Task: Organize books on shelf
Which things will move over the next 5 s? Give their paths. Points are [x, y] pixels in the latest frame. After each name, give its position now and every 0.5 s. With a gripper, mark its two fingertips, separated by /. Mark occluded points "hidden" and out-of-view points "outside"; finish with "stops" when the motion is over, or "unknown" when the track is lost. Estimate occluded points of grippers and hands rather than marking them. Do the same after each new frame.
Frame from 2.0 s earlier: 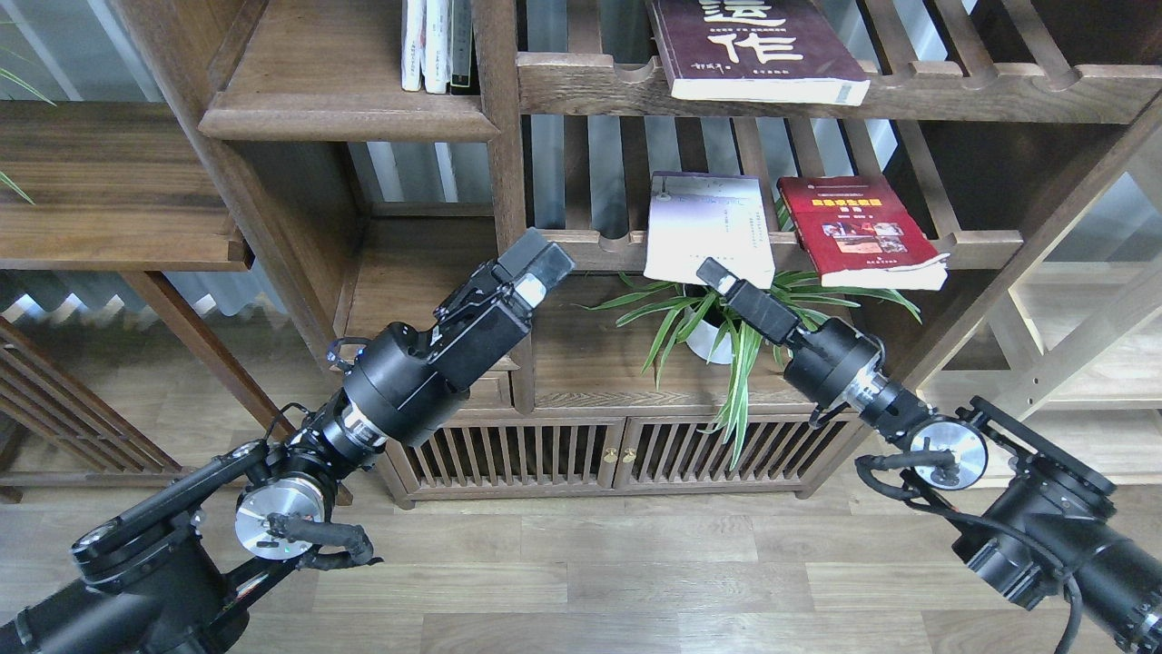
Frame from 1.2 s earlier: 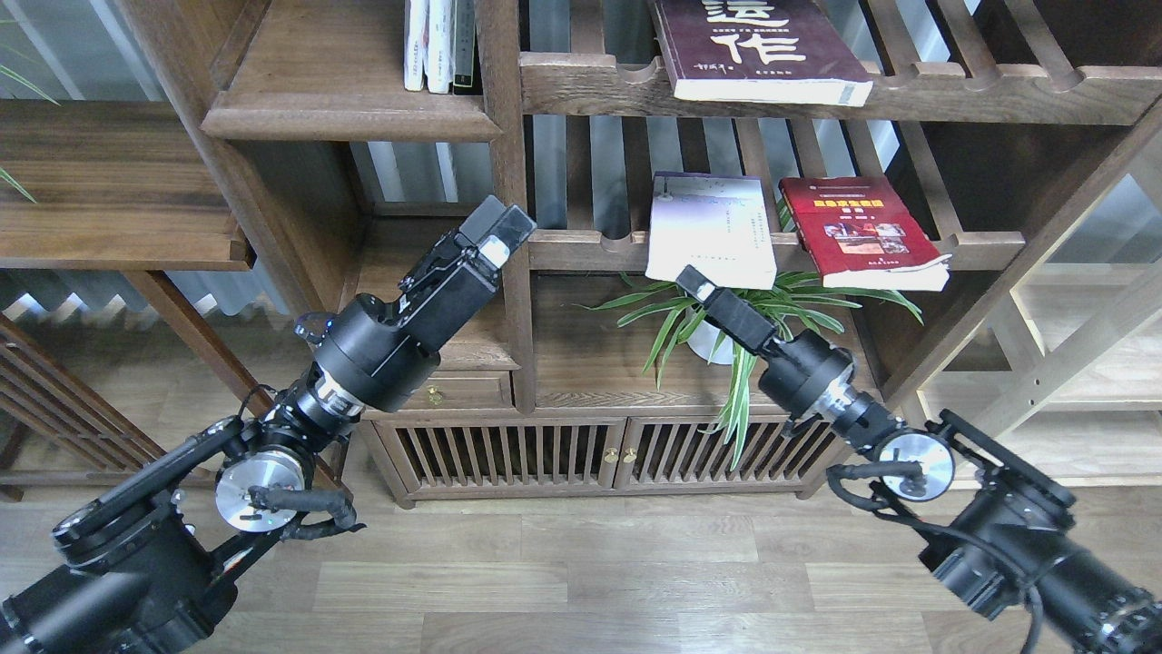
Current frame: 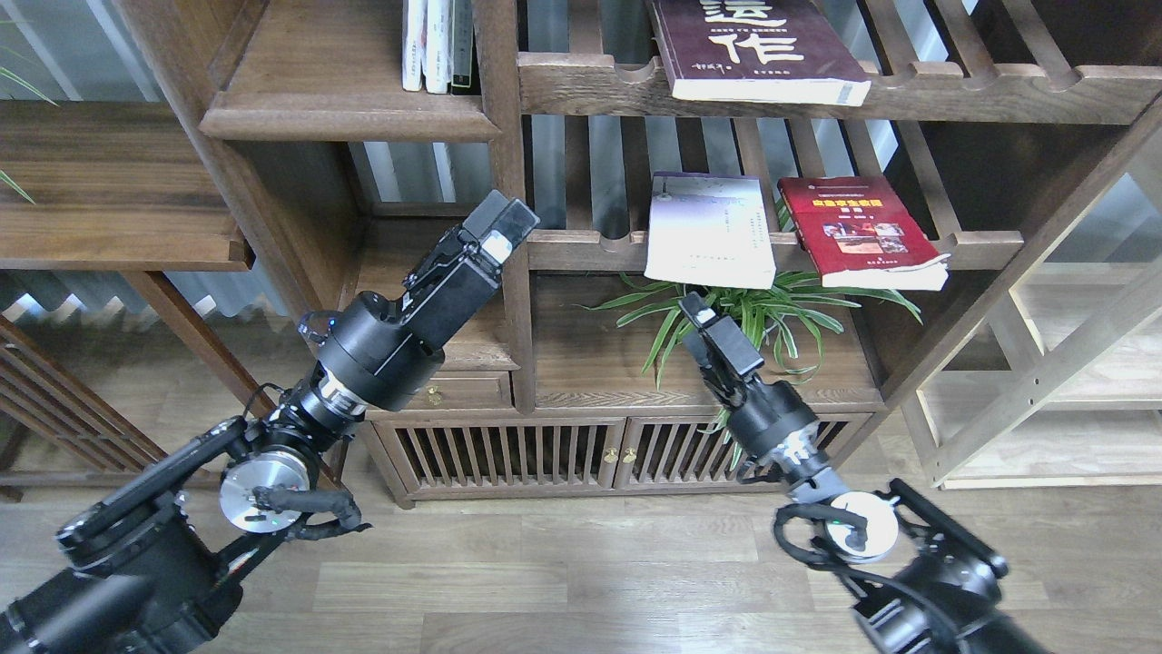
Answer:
white book: [710, 229] [710, 229] [710, 229] [710, 229] [710, 229] [710, 229] [710, 229] [713, 226] [689, 217] [657, 239] [604, 282]
robot's left gripper: [491, 160]/[572, 246] [497, 226]/[554, 313] [504, 250]/[550, 336] [502, 249]/[549, 336] [499, 251]/[547, 337] [493, 253]/[541, 338] [491, 252]/[540, 337] [487, 254]/[536, 338] [444, 231]/[498, 310] [422, 253]/[476, 327] [415, 273]/[471, 342]
robot's right gripper: [720, 298]/[655, 339] [705, 280]/[635, 307] [745, 290]/[677, 308] [758, 276]/[691, 290] [755, 260]/[689, 276] [739, 261]/[681, 279] [734, 254]/[694, 267] [719, 258]/[716, 258] [699, 241]/[696, 242] [649, 286]/[646, 287] [612, 316]/[610, 317]

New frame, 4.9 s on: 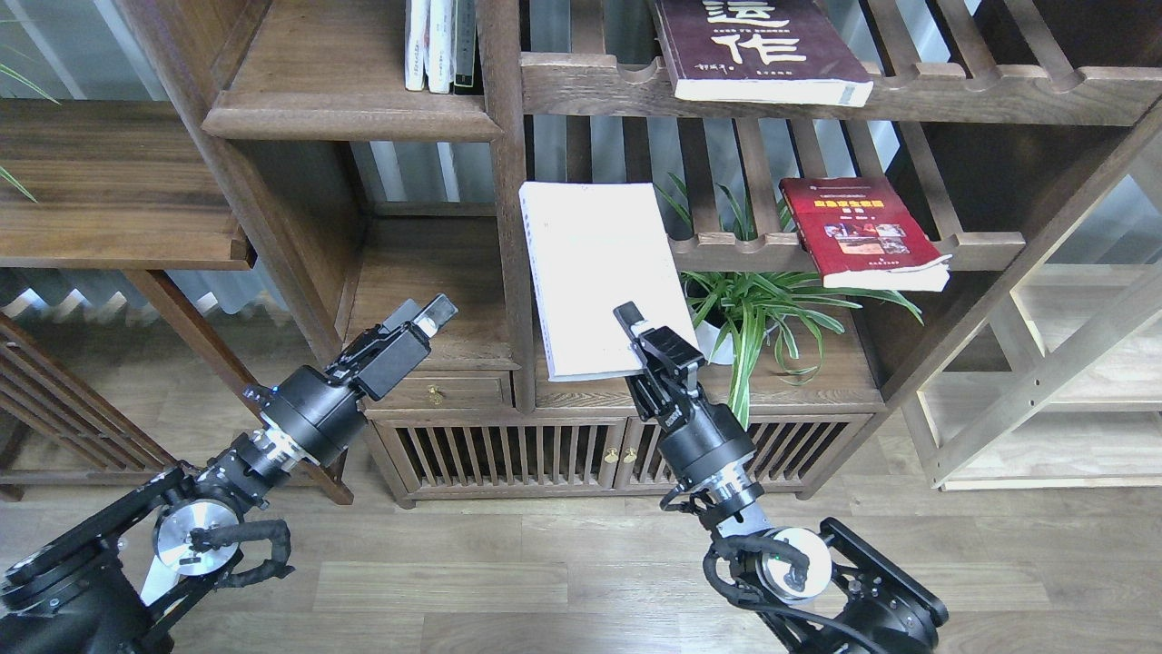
white book: [608, 280] [570, 303] [545, 334] [519, 361] [495, 368] [483, 373] [480, 374] [482, 368] [469, 355] [431, 324] [388, 285]
robot's left gripper: [414, 271]/[471, 340] [439, 315]/[490, 385] [428, 325]/[481, 392] [442, 335]/[491, 402] [448, 345]/[488, 406] [463, 348]/[495, 397] [471, 355]/[492, 387] [485, 359]/[487, 361] [485, 357]/[487, 361] [461, 334]/[463, 337] [403, 282]/[405, 285]
robot's right gripper: [616, 316]/[614, 317] [584, 335]/[582, 336] [555, 367]/[552, 369] [542, 386]/[539, 388] [523, 391]/[521, 393] [511, 397]/[509, 399] [507, 397]/[505, 399] [508, 394]/[505, 397] [538, 359]/[485, 413] [573, 322]/[510, 379] [639, 306]/[575, 350]

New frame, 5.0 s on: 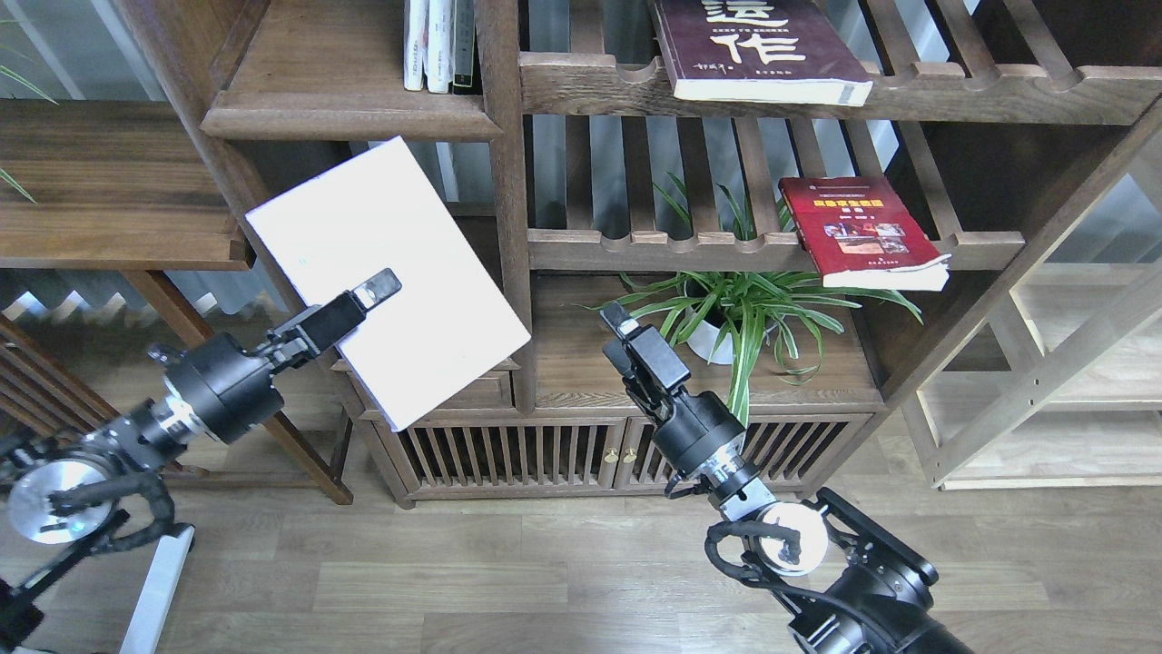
white book: [387, 283] [257, 135] [187, 47] [194, 26] [198, 11] [259, 10] [302, 4] [322, 7] [345, 13] [350, 21] [355, 28]
robot's left gripper: [402, 280]/[404, 283] [304, 149]/[304, 149] outside outside outside outside outside outside outside outside outside
robot's right gripper: [640, 306]/[575, 350] [627, 328]/[570, 382] [623, 333]/[568, 389] [618, 337]/[563, 393] [617, 343]/[563, 399] [629, 346]/[574, 401] [654, 329]/[597, 381] stops

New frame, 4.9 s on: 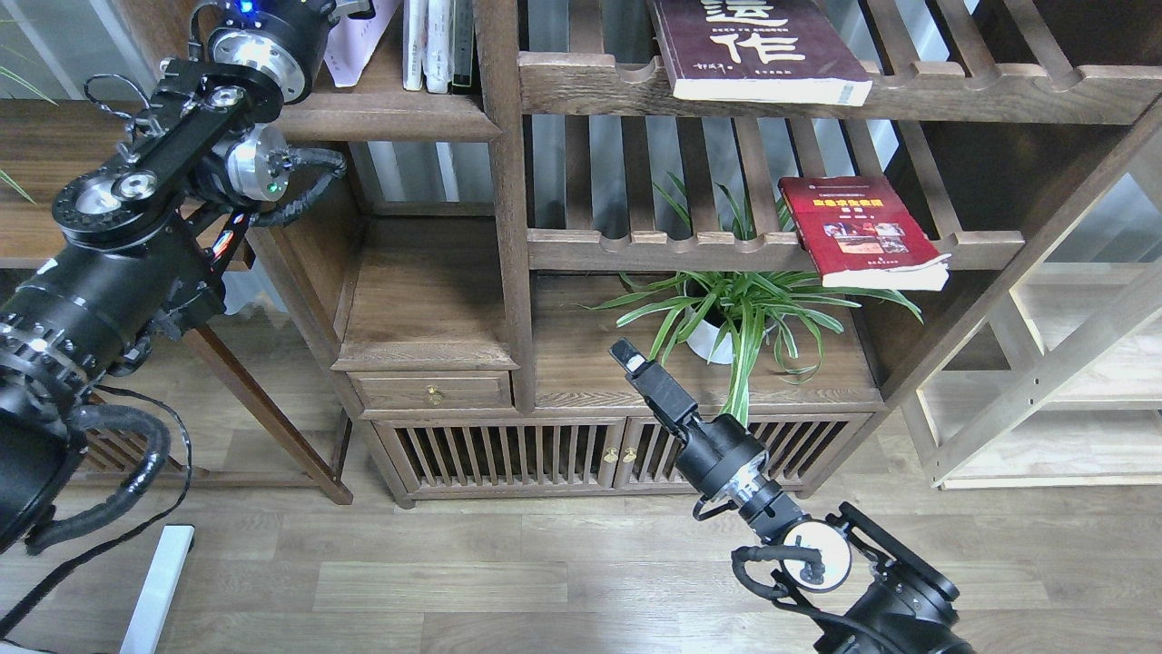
robot's left gripper: outside outside outside outside outside outside outside outside [468, 26]/[561, 139] [491, 171]/[555, 269] [499, 262]/[540, 354]
robot's right gripper: [656, 331]/[598, 382] [668, 333]/[610, 384] [675, 339]/[617, 390] [686, 356]/[629, 406] [714, 331]/[652, 376] [779, 304]/[709, 336] [806, 321]/[735, 344] [862, 305]/[788, 318] [895, 282]/[819, 290] [883, 279]/[811, 286] [876, 286]/[810, 291]

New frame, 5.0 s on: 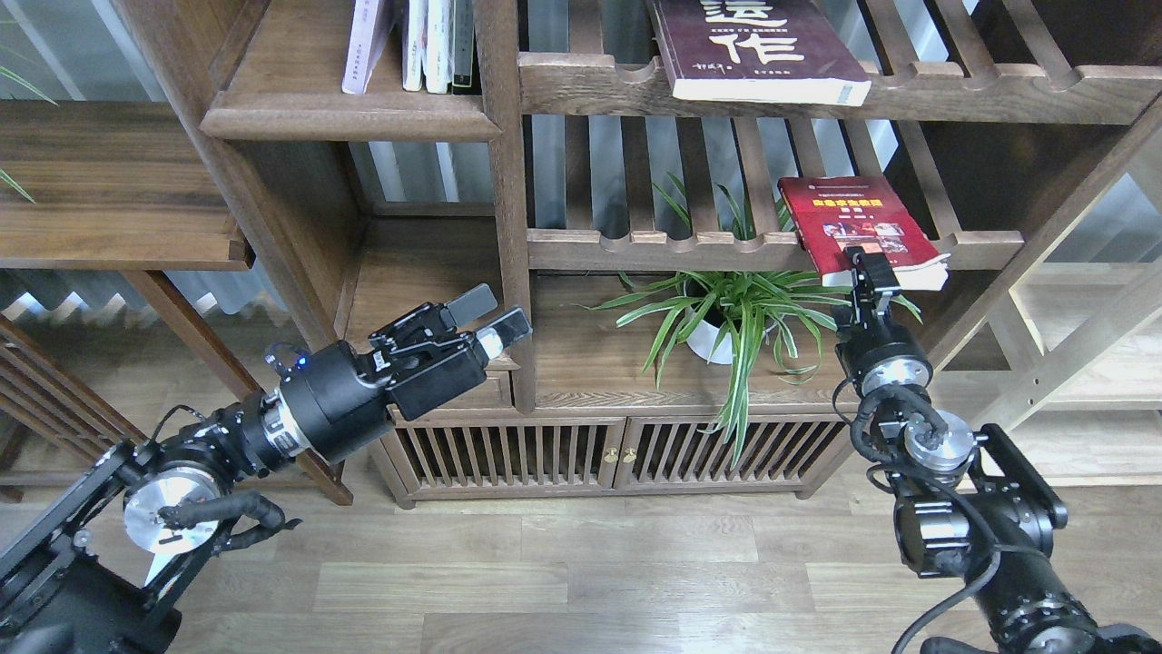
red book: [862, 233] [862, 233] [862, 231] [872, 220] [894, 222] [866, 257] [785, 281] [706, 284] [626, 309] [570, 326] [544, 334]
robot's left gripper: [500, 262]/[540, 355] [501, 271]/[541, 363] [506, 269]/[547, 362] [505, 265]/[547, 359] [494, 269]/[535, 360] [477, 257]/[522, 339] [498, 262]/[548, 339] [510, 306]/[564, 377] [501, 302]/[560, 368] [492, 303]/[550, 368] [501, 305]/[556, 371]
robot's right gripper: [877, 285]/[810, 290] [887, 266]/[828, 270] [880, 250]/[841, 252] [859, 248]/[855, 248] [890, 234]/[887, 233] [869, 291]/[867, 291] [773, 311]/[771, 312] [703, 312]/[701, 312] [627, 339]/[625, 340] [582, 352]/[580, 354] [561, 365]/[559, 367]

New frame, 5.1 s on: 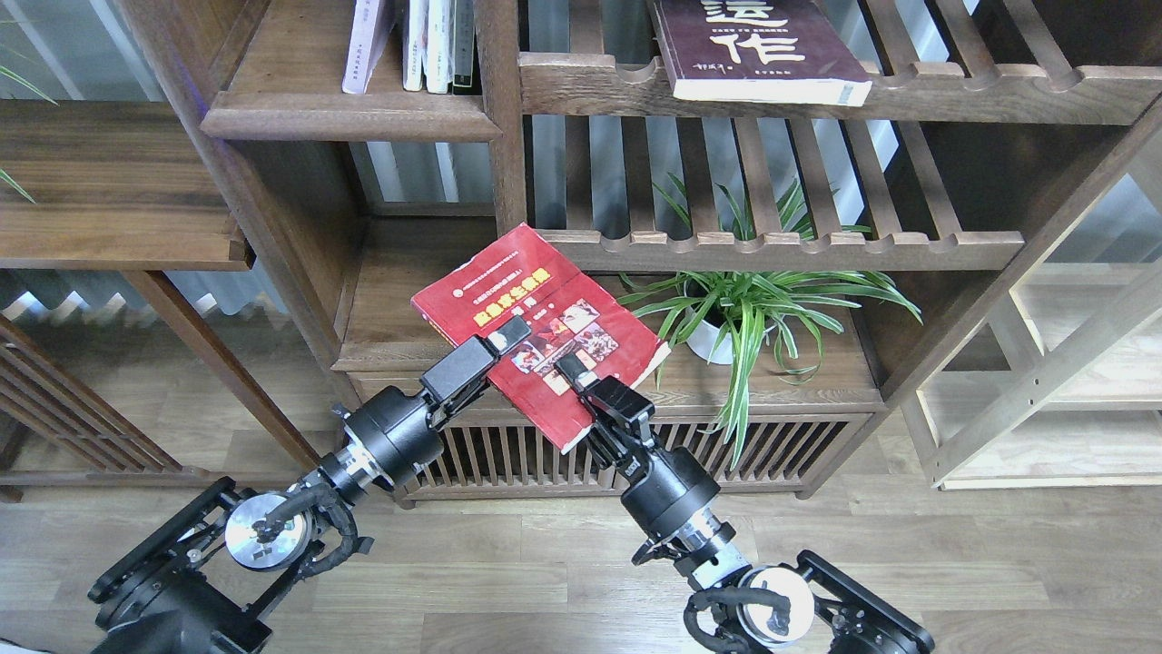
red book: [539, 336] [530, 338] [527, 336] [527, 334] [527, 330] [527, 329] [510, 321] [428, 284] [319, 166] [234, 63] [196, 9]
robot's left gripper: [506, 309]/[557, 374] [503, 305]/[554, 368] [517, 310]/[545, 345] [533, 322]/[540, 330] [536, 322]/[538, 323] [538, 321]/[540, 323] [517, 311]/[519, 315] [442, 282]/[442, 282] [353, 169]/[353, 169] [256, 41]/[256, 41] outside
robot's right gripper: [559, 365]/[557, 366] [551, 366]/[549, 368] [544, 368]/[542, 369] [542, 367]/[540, 368] [543, 365]/[538, 368] [563, 353]/[522, 382] [613, 338]/[557, 370] [753, 320]/[696, 339] [757, 323]/[701, 345] [746, 338]/[691, 362] [740, 342]/[686, 366]

